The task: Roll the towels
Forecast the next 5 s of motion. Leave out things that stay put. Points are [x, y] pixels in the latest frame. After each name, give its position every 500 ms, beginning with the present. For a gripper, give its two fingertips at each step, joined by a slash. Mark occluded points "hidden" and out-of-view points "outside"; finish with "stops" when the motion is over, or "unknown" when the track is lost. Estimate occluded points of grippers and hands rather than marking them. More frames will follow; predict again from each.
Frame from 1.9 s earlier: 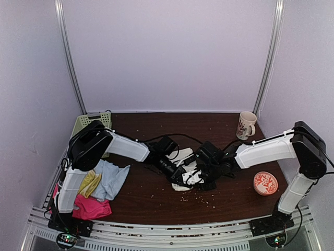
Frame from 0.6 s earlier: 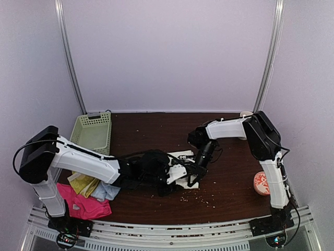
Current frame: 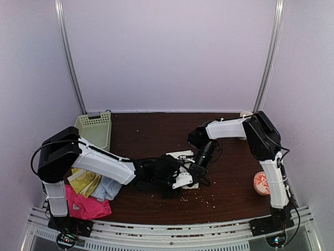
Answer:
robot's left gripper: [181, 184]/[182, 190] [183, 187]/[183, 187] [187, 185]/[188, 185] [183, 182]/[184, 182] [184, 182]/[184, 182] [181, 180]/[183, 181] [153, 170]/[156, 173] [171, 170]/[174, 179] [177, 183]/[178, 194] [179, 185]/[179, 190] [183, 188]/[183, 190]
robot's right gripper: [190, 186]/[190, 186] [196, 172]/[196, 170] [219, 138]/[221, 131] [206, 175]/[206, 164] [190, 184]/[190, 174] [189, 183]/[189, 181] [188, 190]/[188, 188] [187, 188]/[188, 188] [188, 188]/[188, 188] [188, 188]/[188, 187] [193, 160]/[193, 155]

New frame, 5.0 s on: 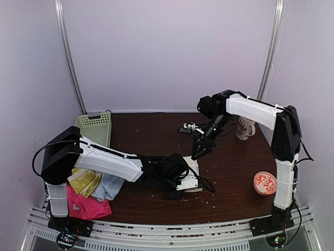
robot's left gripper: [183, 188]/[183, 190] [188, 185]/[188, 186] [187, 184]/[188, 185] [187, 184]/[188, 185] [182, 180]/[184, 182] [159, 152]/[165, 161] [183, 179]/[184, 191] [182, 181]/[182, 191] [183, 183]/[183, 185] [183, 186]/[183, 188] [185, 187]/[185, 189]
robot's right gripper: [193, 160]/[193, 155] [219, 132]/[217, 125] [210, 188]/[207, 180] [196, 188]/[194, 179] [193, 187]/[192, 184] [189, 186]/[189, 185] [190, 186]/[190, 185] [189, 186]/[190, 185] [192, 184]/[192, 181] [192, 174]/[193, 172] [190, 166]/[192, 163]

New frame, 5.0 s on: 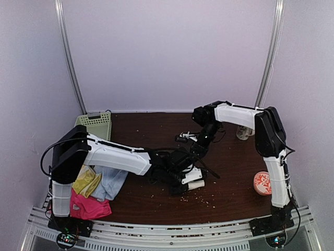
robot's left gripper: [185, 187]/[186, 189] [186, 182]/[186, 183] [185, 183]/[186, 183] [185, 183]/[186, 183] [176, 176]/[179, 179] [148, 140]/[155, 148] [180, 165]/[182, 180] [183, 175]/[184, 187] [182, 178]/[182, 182] [183, 183]/[184, 187] [182, 180]/[183, 182]
robot's right gripper: [191, 163]/[192, 159] [222, 142]/[218, 130] [207, 184]/[204, 172] [195, 186]/[193, 177] [190, 182]/[189, 178] [191, 183]/[191, 181] [191, 180]/[191, 179] [190, 180]/[191, 179] [191, 176]/[191, 173] [209, 125]/[210, 118] [203, 176]/[200, 164]

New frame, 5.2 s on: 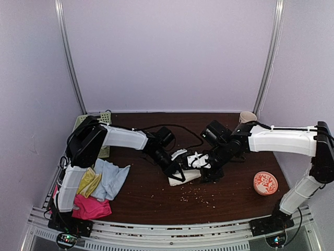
robot's left gripper: [182, 180]/[183, 182] [182, 180]/[184, 182] [168, 173]/[173, 177] [152, 141]/[159, 149] [176, 170]/[177, 184] [179, 173]/[179, 184] [179, 174]/[179, 179] [179, 173]/[180, 178] [182, 173]/[183, 175] stops
robot's right gripper: [200, 183]/[197, 169] [190, 181]/[189, 173] [187, 182]/[186, 178] [185, 180]/[185, 178] [186, 180]/[185, 179] [186, 180]/[186, 179] [189, 173]/[189, 168] [208, 118]/[217, 102] [203, 171]/[199, 157] [194, 182]/[191, 168] [191, 179]/[190, 165]

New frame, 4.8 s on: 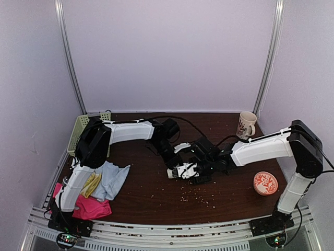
white towel: [182, 171] [182, 171] [180, 170] [177, 167] [177, 167] [177, 168] [178, 172] [178, 172] [178, 173] [179, 174] [178, 171]
robot's left gripper: [181, 173]/[183, 175] [181, 173]/[182, 175] [177, 171]/[180, 176] [157, 153]/[163, 160] [146, 129]/[157, 146] [178, 159]/[181, 174] [174, 164]/[175, 179] [176, 165]/[176, 177] [180, 168]/[179, 182] [179, 170]/[179, 180] [179, 172]/[178, 176]
robot's right gripper: [192, 180]/[190, 167] [191, 178]/[188, 165] [188, 173]/[187, 167] [184, 172]/[183, 167] [184, 170]/[183, 167] [183, 172]/[183, 170] [183, 175]/[183, 173] [184, 174]/[184, 173] [184, 175]/[184, 173] [185, 176]/[185, 174] [192, 170]/[192, 165]

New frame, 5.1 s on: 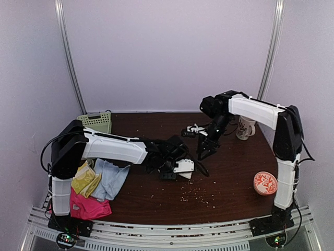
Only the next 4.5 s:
white towel: [177, 170] [141, 125] [103, 113] [92, 109] [92, 115] [91, 115] [93, 119] [95, 121] [97, 122] [98, 124]
robot's left gripper: [175, 167]/[175, 172] [141, 126]/[142, 131] [100, 114]/[101, 118] [89, 109]/[90, 112] [89, 115]/[90, 118] [89, 114]/[90, 118] [92, 117]/[93, 121] [97, 120]/[97, 124] [97, 115]/[97, 124] [98, 113]/[97, 128]
robot's right gripper: [200, 160]/[199, 154] [214, 166]/[214, 161] [213, 166]/[212, 162] [212, 172]/[211, 168] [211, 177]/[209, 173] [210, 179]/[208, 176] stops

